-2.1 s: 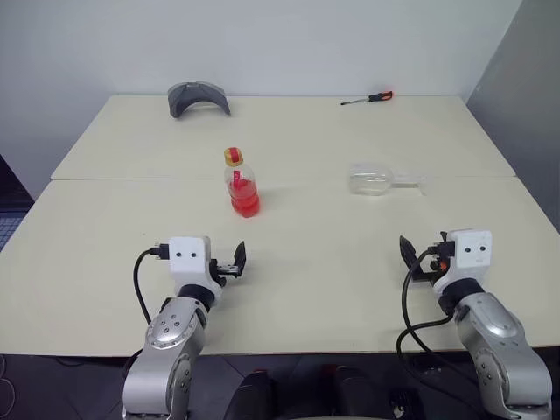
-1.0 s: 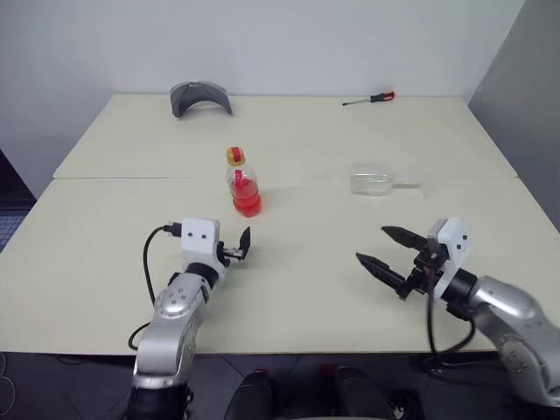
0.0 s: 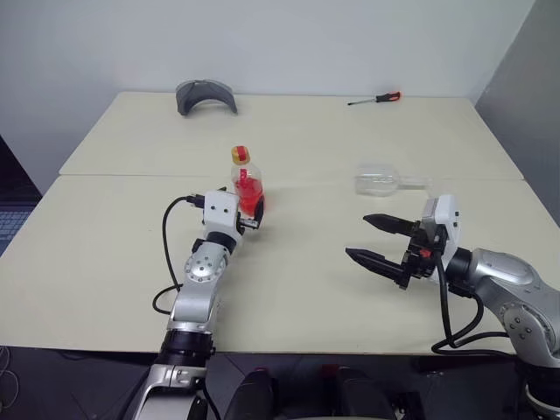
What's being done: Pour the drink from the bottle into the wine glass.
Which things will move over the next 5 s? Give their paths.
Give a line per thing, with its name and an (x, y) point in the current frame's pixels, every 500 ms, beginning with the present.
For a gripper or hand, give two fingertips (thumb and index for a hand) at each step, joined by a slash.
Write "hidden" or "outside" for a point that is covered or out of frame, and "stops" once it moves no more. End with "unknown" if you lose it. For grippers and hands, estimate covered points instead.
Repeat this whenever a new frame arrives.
plastic bottle of red drink: (248, 184) (248, 184) (249, 184) (257, 183) (276, 178) (286, 181) (294, 183) (289, 195) (269, 234) (267, 220) (282, 207)
yellow bottle cap with red tape: (241, 154) (241, 154) (242, 154) (253, 151) (276, 144) (287, 146) (296, 148) (290, 158) (269, 193) (265, 182) (283, 169)
left gripper: (225, 187)/(263, 195) (232, 178)/(269, 183) (234, 176)/(267, 179) (245, 174)/(271, 177) (270, 171)/(294, 181) (282, 174)/(304, 185) (291, 177)/(312, 188) (290, 187)/(309, 201) (280, 221)/(294, 240) (273, 206)/(290, 222) (285, 195)/(303, 209)
right gripper: (345, 249)/(363, 217) (343, 241)/(363, 211) (343, 241)/(364, 210) (338, 225)/(361, 194) (302, 156)/(330, 131) (289, 150)/(313, 132) (279, 146)/(298, 133) (277, 158)/(284, 144) (271, 200)/(266, 173) (297, 183)/(307, 144) (275, 165)/(293, 133)

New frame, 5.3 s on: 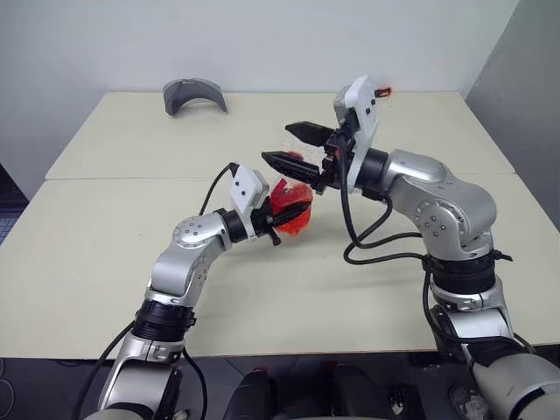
plastic bottle of red drink: (291, 199) (289, 200) (287, 203) (281, 223) (277, 224) (284, 211) (289, 200) (289, 193) stops
yellow bottle cap with red tape: (293, 161) (291, 162) (288, 164) (282, 185) (276, 184) (283, 172) (288, 163) (288, 155) stops
left gripper: (291, 189)/(312, 202) (290, 191)/(310, 204) (289, 193)/(308, 207) (287, 213)/(304, 229) (283, 212)/(300, 228) (287, 199)/(307, 213) (290, 190)/(310, 203) (290, 184)/(310, 195) stops
right gripper: (262, 154)/(285, 127) (261, 159)/(279, 135) (261, 162)/(273, 145) (263, 190)/(266, 170) (279, 189)/(286, 157) (280, 167)/(302, 133) (265, 149)/(292, 117) (258, 154)/(285, 122) (267, 158)/(293, 127) (286, 159)/(311, 127) (296, 168)/(316, 136)

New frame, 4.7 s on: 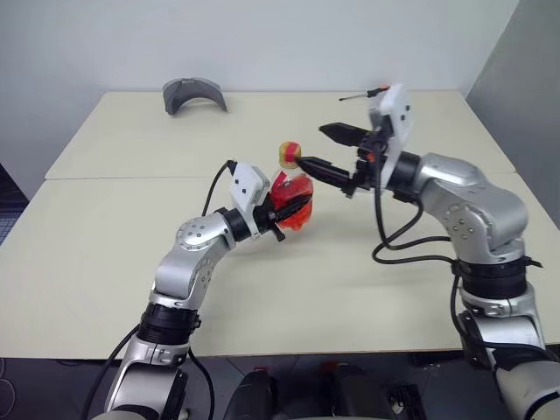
plastic bottle of red drink: (291, 192) (289, 192) (290, 192) (290, 192) (291, 191) (291, 191) (291, 198) (287, 230) (305, 216) (299, 215) (265, 193)
yellow bottle cap with red tape: (291, 153) (288, 154) (289, 154) (287, 153) (290, 151) (290, 150) (309, 155) (388, 211) (396, 219) (392, 237) (391, 238)
clear wine glass: (381, 177) (382, 177) hidden (382, 177) (381, 177) hidden hidden (392, 178) (384, 178) stops
left gripper: (291, 182)/(312, 194) (290, 182)/(310, 194) (290, 182)/(310, 194) (290, 182)/(310, 194) (291, 181)/(312, 192) (291, 181)/(312, 192) (292, 187)/(312, 199) (293, 216)/(310, 234) (309, 206)/(328, 220) (302, 204)/(321, 218) (262, 184)/(283, 193)
right gripper: (294, 159)/(318, 128) (297, 174)/(315, 142) (272, 158)/(296, 128) (319, 156)/(344, 129) (284, 158)/(304, 130) (269, 153)/(285, 131) (290, 156)/(299, 144) (372, 212)/(383, 203) (388, 213)/(400, 211) (380, 231)/(406, 223) (347, 226)/(381, 203)

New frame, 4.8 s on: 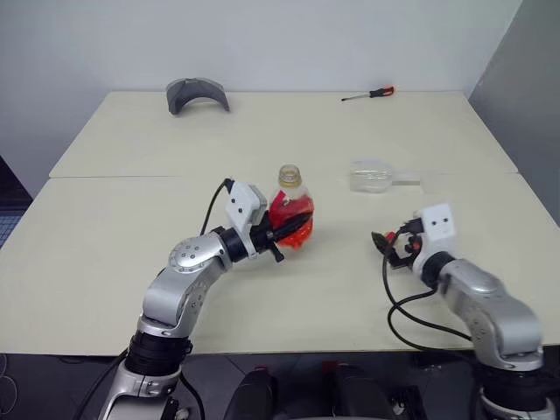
plastic bottle of red drink: (291, 210) (226, 168) (207, 173) (189, 179) (183, 180) (185, 180) (184, 180) stops
left gripper: (293, 199)/(312, 213) (214, 161)/(240, 165) (192, 167)/(225, 168) (170, 172)/(211, 172) (161, 187)/(205, 185) (209, 207)/(247, 218) (271, 217)/(297, 245) (291, 204)/(312, 235) (292, 203)/(313, 234) (288, 204)/(310, 234) (289, 200)/(313, 229)
right gripper: (372, 232)/(415, 214) (309, 217)/(332, 186) (302, 212)/(326, 182) (295, 207)/(320, 179) (292, 206)/(317, 178) (334, 207)/(361, 178) (388, 204)/(411, 172) (398, 197)/(411, 162) (400, 197)/(409, 161) (401, 192)/(408, 162) (404, 181)/(408, 170)

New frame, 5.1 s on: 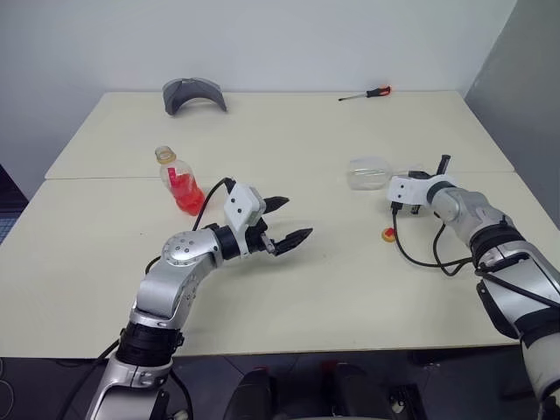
clear wine glass: (381, 173) (381, 173) (381, 173) (381, 173) (381, 173) (381, 173) (381, 173) (382, 178) (382, 189) (385, 196) (371, 181)
left gripper: (290, 199)/(313, 228) (288, 201)/(312, 229) (292, 191)/(316, 220) (290, 190)/(315, 218) (287, 186)/(312, 212) (287, 184)/(312, 210) (287, 182)/(312, 208) (284, 187)/(310, 214) (285, 184)/(312, 211) (281, 186)/(307, 212) (274, 193)/(302, 218)
right gripper: (405, 178)/(408, 172) (404, 179)/(407, 168) (400, 188)/(405, 157) (401, 189)/(408, 155) (399, 182)/(403, 163) (399, 180)/(403, 162) (398, 186)/(405, 150) (405, 186)/(413, 150) (395, 202)/(403, 166) (404, 202)/(413, 171) (391, 177)/(394, 165)
human hand: outside outside outside outside outside outside (541, 210)/(533, 192) (435, 182)/(423, 162) (458, 187)/(432, 166) (554, 232)/(547, 220) outside

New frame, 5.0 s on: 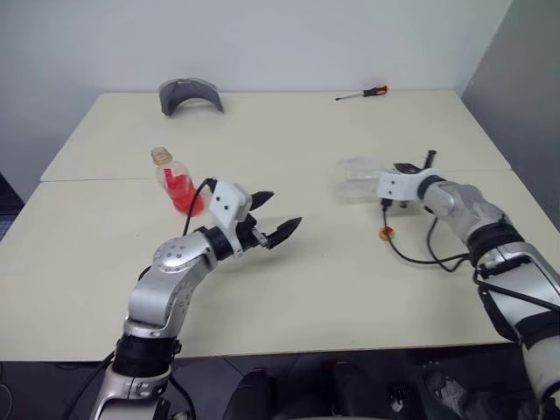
plastic bottle of red drink: (178, 183) (192, 179) (187, 183) (185, 185) (183, 187) (183, 187) (183, 187) (185, 186) (188, 183) (188, 178) (189, 177)
clear wine glass: (371, 181) (295, 127) (286, 166) (282, 182) (288, 181) (295, 177) (291, 179) (299, 184) (301, 182) (304, 179) (306, 178)
left gripper: (274, 193)/(302, 218) (207, 267)/(243, 272) (204, 258)/(243, 265) (203, 252)/(244, 260) (201, 246)/(241, 253) (195, 240)/(236, 247) (196, 239)/(237, 246) (198, 238)/(239, 244) (155, 227)/(207, 227) (149, 203)/(198, 201) (162, 190)/(207, 194)
right gripper: (391, 177)/(394, 165) (273, 158)/(279, 155) (274, 191)/(280, 187) (274, 205)/(281, 202) (277, 204)/(286, 200) (278, 200)/(296, 193) (268, 200)/(302, 186) (281, 213)/(311, 197) (341, 228)/(368, 204) (335, 262)/(353, 219) (328, 265)/(346, 221)

